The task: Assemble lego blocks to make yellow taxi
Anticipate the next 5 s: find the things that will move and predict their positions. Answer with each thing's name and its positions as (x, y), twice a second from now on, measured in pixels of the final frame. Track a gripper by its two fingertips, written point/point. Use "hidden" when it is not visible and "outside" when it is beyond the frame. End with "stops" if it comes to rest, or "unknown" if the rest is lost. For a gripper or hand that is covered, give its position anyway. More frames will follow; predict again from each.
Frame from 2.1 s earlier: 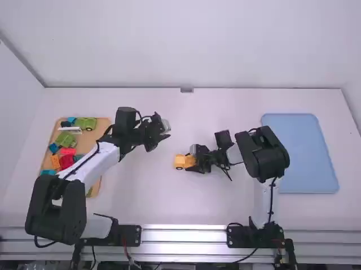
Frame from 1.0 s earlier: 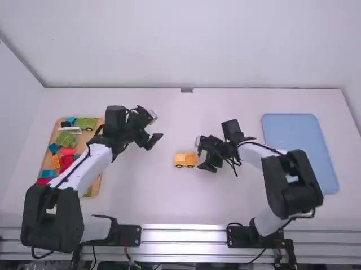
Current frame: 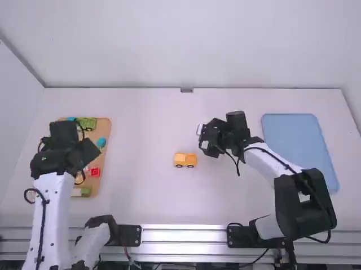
robot's left gripper: (67, 169)/(90, 151) (48, 186)/(69, 165) (59, 180)/(83, 170) (66, 181)/(82, 174) (71, 181)/(84, 175) (75, 183)/(89, 178) (79, 182)/(87, 180) (78, 181)/(84, 178) (88, 150)/(95, 150) (132, 131)/(138, 133) (173, 127)/(176, 131)
robot's right gripper: (201, 147)/(207, 125) (204, 140)/(212, 118) (204, 138)/(212, 117) (203, 138)/(210, 116) (203, 138)/(209, 116) (203, 139)/(209, 116) (203, 139)/(209, 117) (203, 139)/(209, 117) (200, 135)/(207, 112) (204, 121)/(220, 103) (224, 122)/(249, 111)

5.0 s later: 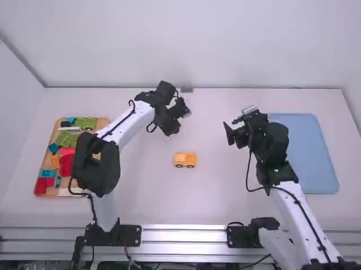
robot's left gripper: (173, 127)/(176, 131) (202, 143)/(204, 149) (206, 156)/(206, 161) (206, 150)/(207, 170) (196, 130)/(200, 150) (181, 125)/(186, 147) (178, 135)/(181, 158) (178, 136)/(180, 158) (178, 136)/(181, 158) (178, 136)/(181, 158) (178, 141)/(181, 162)
robot's right gripper: (224, 122)/(249, 111) (239, 134)/(267, 130) (241, 136)/(269, 134) (240, 133)/(268, 130) (235, 136)/(261, 130) (219, 138)/(238, 123) (206, 161)/(212, 140) (206, 166)/(209, 147) (206, 164)/(208, 155) (206, 162)/(206, 156) (204, 164)/(204, 155)

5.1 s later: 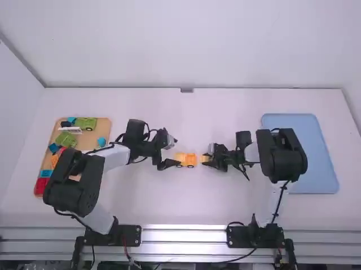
small yellow lego block: (204, 159) (206, 158) (208, 158) (204, 157) (197, 156) (194, 157) (194, 157) stops
robot's left gripper: (177, 142)/(180, 163) (177, 142)/(180, 163) (177, 144)/(181, 164) (180, 148)/(183, 168) (181, 150)/(182, 167) (184, 154)/(184, 167) stops
robot's right gripper: (203, 163)/(203, 156) (203, 160)/(204, 155) (206, 160)/(207, 155) (204, 159)/(205, 153) (195, 160)/(195, 154) (195, 160)/(195, 154) (194, 160)/(194, 155) (191, 161)/(191, 155) (190, 164)/(191, 151) (194, 154)/(194, 152) (190, 157)/(190, 157)

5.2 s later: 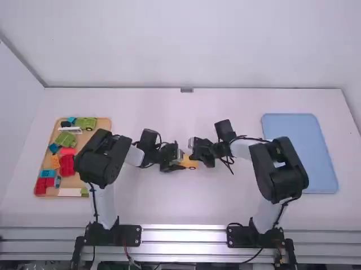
robot's left gripper: (184, 155)/(184, 167) (184, 155)/(185, 167) (184, 155)/(184, 167) (183, 151)/(184, 164) (178, 146)/(182, 165) (149, 132)/(163, 150) (97, 148)/(124, 145) (42, 175)/(73, 154) (34, 164)/(65, 139) (43, 160)/(66, 142) (26, 160)/(47, 142)
robot's right gripper: (191, 158)/(191, 158) (190, 159)/(190, 159) (193, 157)/(195, 143) (200, 149)/(209, 129) (198, 149)/(207, 130) (197, 144)/(206, 124) (196, 139)/(206, 118) (195, 135)/(205, 114) (196, 134)/(206, 114) (202, 134)/(213, 114) (200, 130)/(211, 110)

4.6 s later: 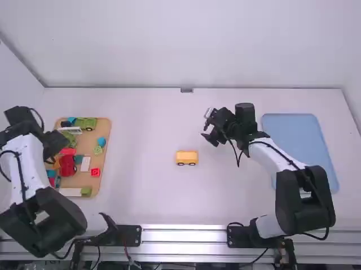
orange-yellow lego roof piece: (55, 161) (55, 161) (55, 161) (55, 162) (55, 162) (55, 162) hidden hidden hidden (118, 104) (134, 108)
robot's left gripper: (40, 164)/(62, 145) (26, 157)/(48, 140) (32, 155)/(51, 146) (45, 165)/(60, 158) (46, 165)/(58, 159) (48, 166)/(59, 160) (52, 169)/(62, 164) (54, 165)/(61, 162) (49, 132)/(56, 130) (124, 109)/(130, 112) (159, 108)/(163, 113)
robot's right gripper: (202, 133)/(213, 114) (199, 131)/(210, 110) (199, 131)/(210, 111) (199, 131)/(210, 111) (200, 132)/(210, 112) (200, 132)/(210, 112) (199, 132)/(210, 112) (199, 131)/(210, 111) (195, 124)/(206, 104) (182, 110)/(187, 90) (178, 113)/(176, 94)

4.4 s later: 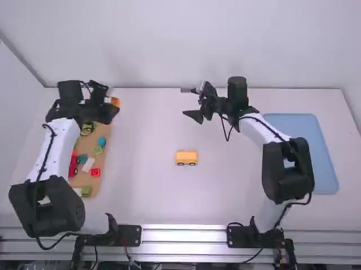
orange-yellow lego roof piece: (115, 103) (131, 107) (147, 111) (163, 115) (165, 110) (165, 110) (165, 110) (181, 105) (199, 117) (212, 138) hidden
robot's left gripper: (106, 107)/(112, 108) (156, 110)/(160, 114) (162, 114)/(166, 120) (163, 115)/(166, 121) (166, 111)/(168, 116) (166, 111)/(168, 116) (166, 111)/(168, 117) (161, 108)/(171, 124) (152, 111)/(167, 123) (151, 107)/(166, 117) (151, 107)/(166, 118)
robot's right gripper: (184, 112)/(193, 91) (180, 112)/(179, 93) (172, 115)/(168, 98) (166, 118)/(162, 104) (164, 116)/(161, 107) (166, 113)/(164, 106) (166, 112)/(164, 106) (172, 95)/(173, 90) (195, 110)/(200, 106) (207, 147)/(209, 141) (211, 158)/(212, 152)

